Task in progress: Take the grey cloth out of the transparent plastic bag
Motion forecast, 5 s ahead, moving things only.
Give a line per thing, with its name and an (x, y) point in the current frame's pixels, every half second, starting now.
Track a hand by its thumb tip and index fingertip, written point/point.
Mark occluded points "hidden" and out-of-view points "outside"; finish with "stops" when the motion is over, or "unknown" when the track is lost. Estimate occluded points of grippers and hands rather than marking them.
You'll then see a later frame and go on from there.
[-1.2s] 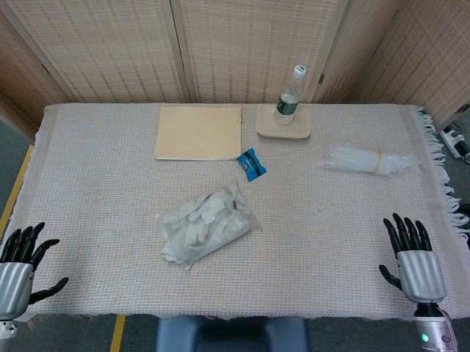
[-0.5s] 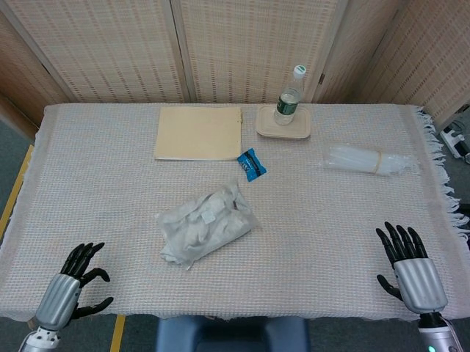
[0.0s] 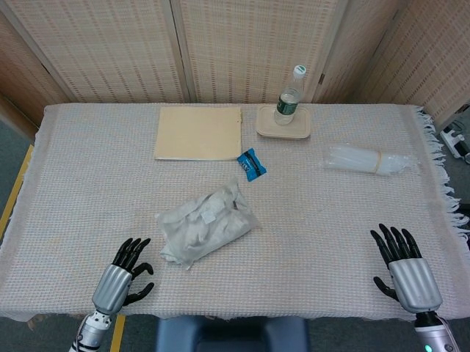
grey cloth: (205, 225) (205, 225) (205, 225) (205, 225) (205, 226) (206, 230) (205, 230) (204, 228) (203, 226) (197, 227) (180, 232)
transparent plastic bag: (207, 224) (207, 224) (207, 224) (207, 224) (207, 224) (208, 228) (207, 227) (206, 225) (205, 224) (213, 219) (242, 212)
left hand: (153, 284)/(152, 274) (170, 271)/(172, 260) (168, 261)/(170, 251) (170, 261)/(170, 254) (171, 263)/(171, 257) (173, 270)/(174, 265) (170, 266)/(171, 261) (168, 263)/(169, 258) (165, 259)/(165, 254) (151, 252)/(151, 247) (126, 248)/(127, 236)
right hand: (375, 277)/(371, 231) (374, 280)/(370, 233) (375, 281)/(371, 234) (375, 281)/(371, 234) (362, 276)/(358, 235) (313, 252)/(310, 235) (272, 235)/(269, 221) (258, 230)/(256, 216) (251, 225)/(249, 214) (263, 214)/(260, 208) (295, 205)/(292, 196)

